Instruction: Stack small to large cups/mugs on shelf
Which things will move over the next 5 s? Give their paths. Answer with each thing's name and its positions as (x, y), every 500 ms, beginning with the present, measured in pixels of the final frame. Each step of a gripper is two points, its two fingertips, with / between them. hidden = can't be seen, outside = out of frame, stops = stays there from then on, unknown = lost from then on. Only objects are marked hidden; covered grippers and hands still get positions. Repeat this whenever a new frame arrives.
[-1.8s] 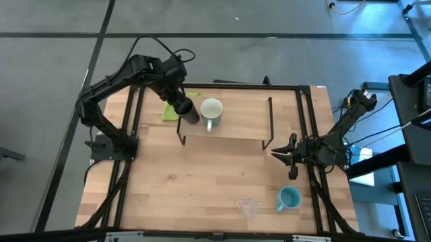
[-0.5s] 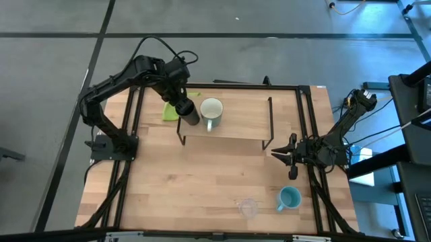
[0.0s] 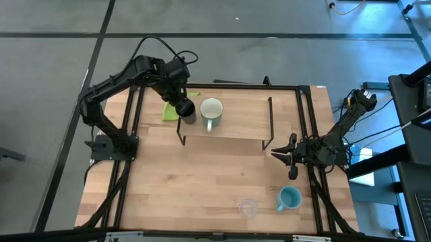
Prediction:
robot's left gripper: (180, 102)/(180, 103) (180, 102)/(181, 103) (179, 101)/(181, 102) (184, 93)/(186, 95) (195, 120)/(196, 122) (187, 160)/(187, 164) (173, 179)/(174, 184) (173, 170)/(174, 174) (178, 156)/(180, 160) (180, 158)/(181, 163) (181, 161)/(182, 165)
robot's right gripper: (271, 154)/(271, 151) (271, 154)/(271, 151) (271, 154)/(271, 151) (271, 154)/(271, 151) (271, 154)/(271, 151) (271, 154)/(271, 151) (271, 154)/(271, 151) (271, 153)/(272, 150) (293, 133)/(291, 131) (327, 136)/(324, 130) (310, 136)/(308, 130)

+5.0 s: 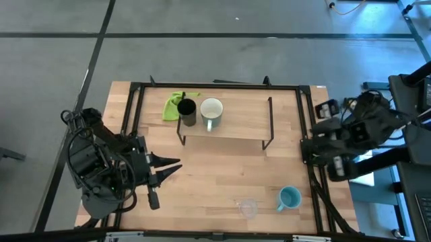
robot's left gripper: (181, 161)/(182, 165) (181, 162)/(182, 166) (180, 164)/(181, 169) (182, 177)/(182, 182) (184, 169)/(184, 173) (190, 153)/(191, 157) (191, 151)/(192, 155) (176, 173)/(176, 177) (174, 182)/(174, 186) (178, 174)/(178, 178) (178, 179)/(179, 182)
robot's right gripper: (310, 136)/(308, 130) (304, 108)/(307, 104) (280, 176)/(280, 172) (253, 167)/(252, 163) (286, 148)/(285, 144) (292, 167)/(291, 164) (298, 177)/(299, 174) (283, 197)/(285, 192) (301, 202)/(305, 198) (302, 204)/(307, 202) (293, 196)/(298, 195)

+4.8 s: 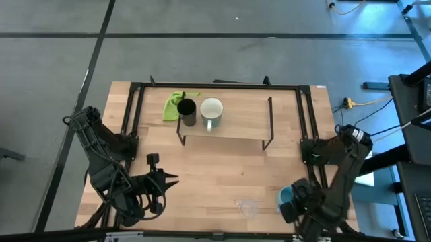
robot's right gripper: (298, 202)/(303, 200) (290, 182)/(295, 181) (305, 182)/(309, 180) (301, 196)/(305, 194) (295, 194)/(298, 192) (297, 191)/(301, 189) (296, 196)/(300, 193) (294, 196)/(298, 193) (295, 194)/(299, 192) (296, 190)/(299, 188) (291, 187)/(293, 185)

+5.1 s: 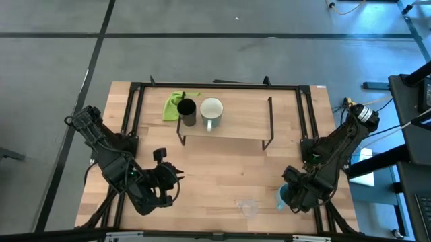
robot's right gripper: (291, 187)/(292, 185) (288, 188)/(288, 186) (287, 187)/(287, 185) (283, 185)/(283, 184) (281, 186)/(281, 180) (283, 184)/(283, 176) (284, 185)/(286, 177) (287, 185)/(288, 178) (287, 184)/(288, 179) (287, 183)/(287, 181) (284, 186)/(284, 185)

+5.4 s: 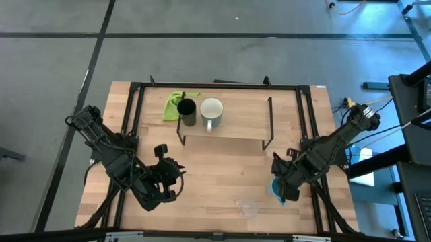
blue mug: (279, 189) (269, 177) (260, 158) (251, 139) (243, 123) (238, 120) stops
robot's right gripper: (282, 177)/(283, 176) (270, 163)/(270, 162) (255, 142)/(255, 141) (253, 114)/(253, 113) (245, 115)/(245, 114) (241, 110)/(242, 109) (242, 109)/(242, 108) (241, 111)/(242, 110) (240, 110)/(240, 108) stops

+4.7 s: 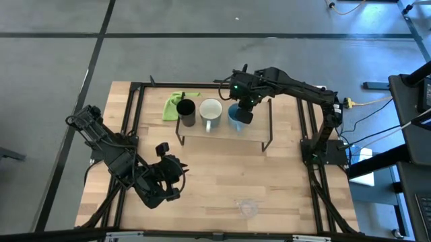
robot's right gripper: (241, 106)/(242, 104) (240, 109)/(241, 107) (247, 102)/(248, 100) (255, 139)/(256, 137) (267, 186)/(269, 184) (256, 202)/(261, 198) (254, 207)/(260, 203) (255, 210)/(261, 207) (251, 212)/(257, 211) (255, 210)/(259, 209) (258, 206)/(259, 205)

